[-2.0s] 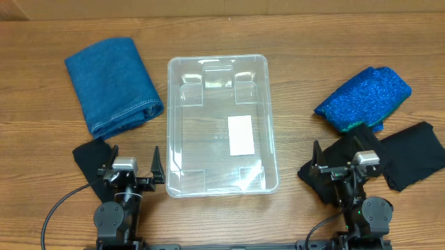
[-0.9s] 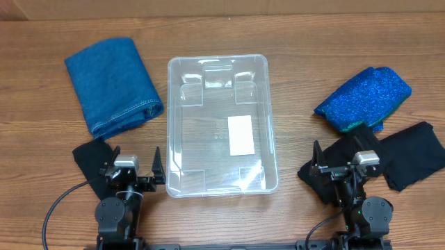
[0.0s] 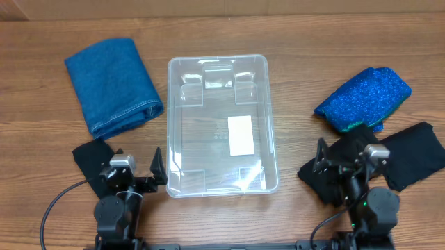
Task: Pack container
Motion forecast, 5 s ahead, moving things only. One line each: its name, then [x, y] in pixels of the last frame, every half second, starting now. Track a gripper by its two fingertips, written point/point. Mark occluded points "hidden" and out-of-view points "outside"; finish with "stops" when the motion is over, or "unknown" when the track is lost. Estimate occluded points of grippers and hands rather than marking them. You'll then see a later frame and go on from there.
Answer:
blue sequined cloth: [364, 99] [364, 99] [364, 99] [361, 99] [328, 86] [269, 76] [228, 97] [204, 115] stops
robot's left gripper: [123, 151]/[158, 149] [104, 155]/[143, 147] [108, 147]/[146, 138] stops
robot's right gripper: [321, 139]/[354, 141] [334, 100]/[368, 113] [374, 105]/[395, 126] [367, 104]/[377, 117] [364, 71]/[366, 74] [235, 104]/[238, 102] [207, 109]/[209, 107] [212, 105]/[226, 99] [322, 54]/[356, 66] [381, 152]/[393, 185] [354, 168]/[360, 187]

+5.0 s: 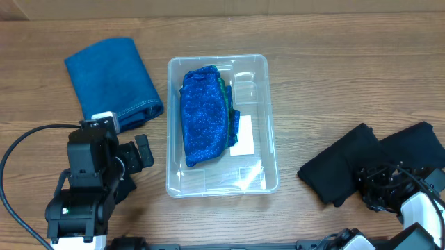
folded black cloth: [344, 165] [321, 91] [227, 96] [239, 106] [244, 110] stops
folded black cloth: [408, 156] [408, 156] [408, 156] [408, 156] [408, 156] [408, 156] [408, 156] [406, 153] [360, 136] [259, 110] [247, 130]
robot's right gripper: [354, 168]/[360, 187] [342, 108]/[344, 109] [232, 96]/[234, 96] [245, 100]/[255, 100] [237, 86]/[243, 85] [244, 91]/[250, 91] [439, 148]/[444, 182] [411, 159]/[413, 189] [385, 141]/[385, 143] [270, 112]/[271, 112] [244, 139]/[246, 138]

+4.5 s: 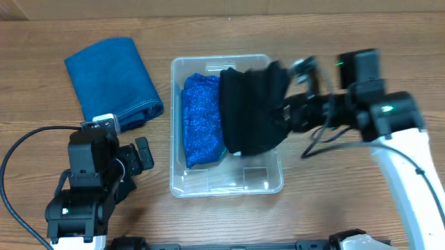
folded black cloth: [259, 110] [247, 130] [235, 149] [243, 154] stops
small black cloth: [104, 172] [104, 172] [104, 172] [104, 172] [104, 172] [104, 172] [104, 172] [104, 171] [104, 169] [134, 132] [172, 142]
robot's left gripper: [107, 151]/[146, 141] [107, 151]/[146, 141] [107, 151]/[146, 141] [107, 151]/[146, 142] [107, 151]/[146, 142] [107, 153]/[146, 143] [66, 196]/[93, 163] [86, 200]/[107, 171] [105, 178]/[110, 172] [129, 146]/[130, 144] [222, 147]/[224, 148]
robot's right gripper: [270, 112]/[271, 112] [244, 139]/[246, 138] [234, 151]/[235, 150] [256, 152]/[261, 149] [241, 143]/[244, 141] [242, 134]/[242, 134] [316, 88]/[349, 87] [315, 90]/[346, 91] stops

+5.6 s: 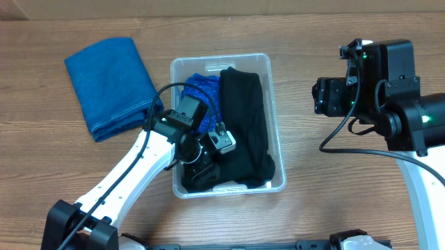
folded blue jeans: [113, 87] [113, 87] [113, 87] [113, 87] [113, 87] [115, 87] [113, 73] [141, 60] [218, 96] [222, 115] [221, 118]
robot's left gripper: [207, 159]/[215, 175] [233, 156]/[233, 156] [243, 167]/[243, 167] [230, 144]/[232, 145] [55, 114]/[84, 91] [77, 108]/[96, 89] [112, 87]/[113, 86] [137, 41]/[139, 41] [212, 84]/[214, 83] [204, 115]/[210, 109] [178, 89]/[210, 90]
robot's right gripper: [315, 91]/[346, 92] [315, 92]/[346, 93] [315, 93]/[346, 94] [315, 93]/[348, 94] [371, 85]/[405, 108] stops

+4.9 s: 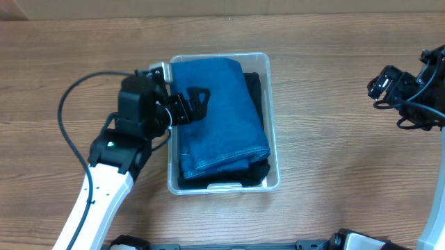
robot's left gripper: [178, 100]/[208, 93] [198, 81]/[198, 81] [207, 95]/[211, 96] [188, 93]/[191, 93] [209, 79]/[209, 79] [241, 143]/[241, 143] [105, 94]/[144, 81] [90, 180]/[132, 166] [93, 192]/[134, 178] stops
robot's right gripper: [369, 86]/[403, 108] [369, 86]/[403, 108] [368, 86]/[403, 108] [368, 86]/[403, 108] [368, 86]/[403, 108] [368, 86]/[402, 108] [319, 71]/[354, 76] [334, 147]/[376, 149] [335, 137]/[377, 136] [315, 145]/[351, 140] [315, 145]/[351, 140]

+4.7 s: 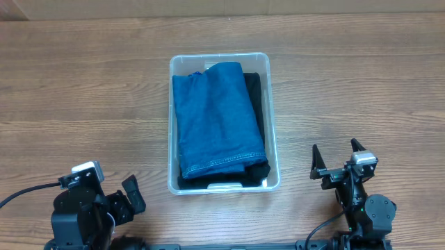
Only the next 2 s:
robot's left gripper: [93, 192]/[134, 178] [93, 191]/[134, 177] [110, 144]/[150, 143] [114, 147]/[152, 147] [114, 147]/[152, 147]

